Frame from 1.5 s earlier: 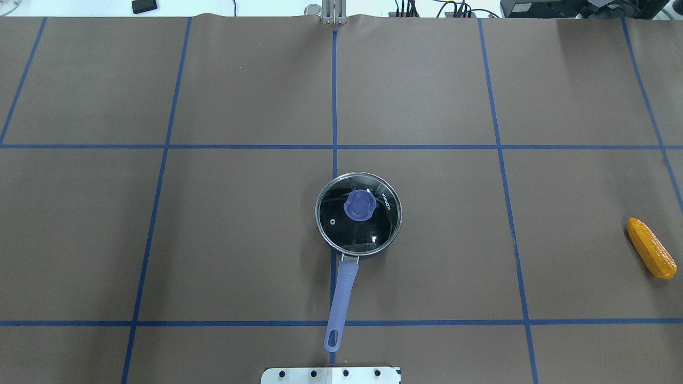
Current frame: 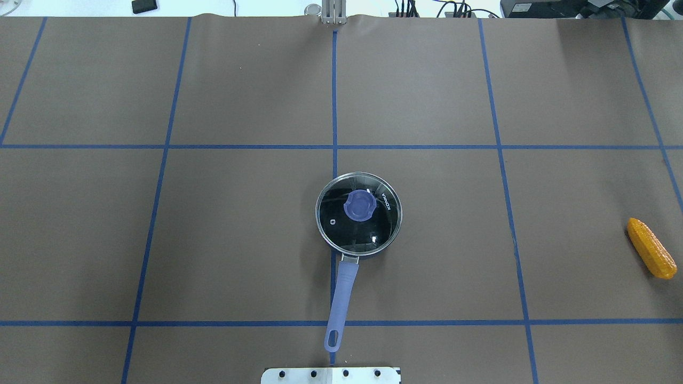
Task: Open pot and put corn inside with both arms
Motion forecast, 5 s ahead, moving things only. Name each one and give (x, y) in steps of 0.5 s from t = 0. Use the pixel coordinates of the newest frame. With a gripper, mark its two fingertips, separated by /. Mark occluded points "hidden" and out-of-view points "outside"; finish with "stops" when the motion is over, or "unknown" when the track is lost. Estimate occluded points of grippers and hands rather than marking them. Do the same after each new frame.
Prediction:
glass lid with blue knob: (359, 213) (359, 213) (359, 213) (359, 213) (359, 213) (359, 213) (359, 213) (359, 213) (359, 213) (362, 213) (349, 198)
robot's left gripper: outside outside (30, 123)/(64, 139) (171, 147)/(211, 161) (266, 164)/(310, 176) (325, 187)/(370, 197) (335, 206)/(380, 217) (340, 210)/(384, 220) (346, 210)/(385, 219) (352, 211)/(382, 217) (338, 195)/(368, 202)

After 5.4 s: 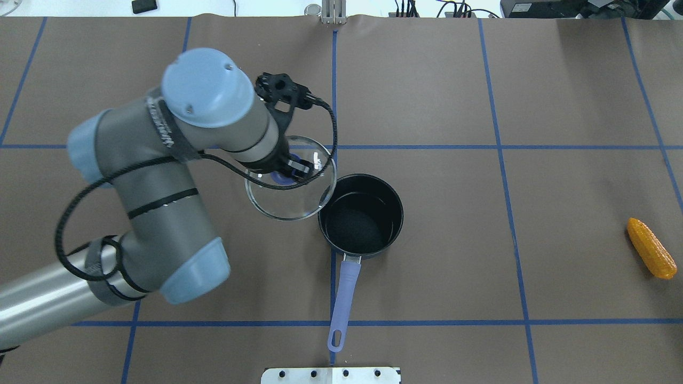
glass lid with blue knob: (290, 177) (170, 160) (77, 196) (54, 213) (42, 227) (36, 235) (41, 237) stops
robot's left gripper: (278, 174)/(305, 185) (159, 151)/(178, 168) (59, 188)/(72, 208) (25, 220)/(39, 239) (18, 230)/(31, 248) (19, 232)/(33, 250) (13, 225)/(34, 252) outside outside outside outside
robot's right gripper: outside outside outside outside outside outside outside outside outside (669, 155)/outside (654, 213)/outside

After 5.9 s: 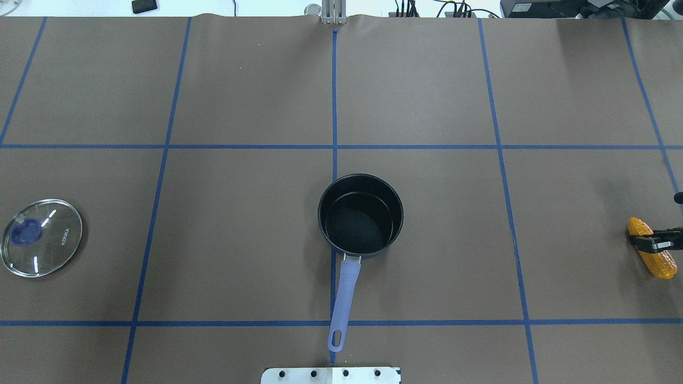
yellow corn cob: (651, 247) (617, 229) (521, 172) (405, 162) (362, 191) (356, 202) (350, 213) (346, 221) stops
robot's right gripper: (644, 246)/(666, 241) (616, 231)/(631, 227) (513, 162)/(529, 161) (394, 155)/(411, 157) (347, 187)/(372, 189) (353, 177)/(396, 180) (451, 107)/(495, 103) (584, 85)/(627, 74) outside outside outside

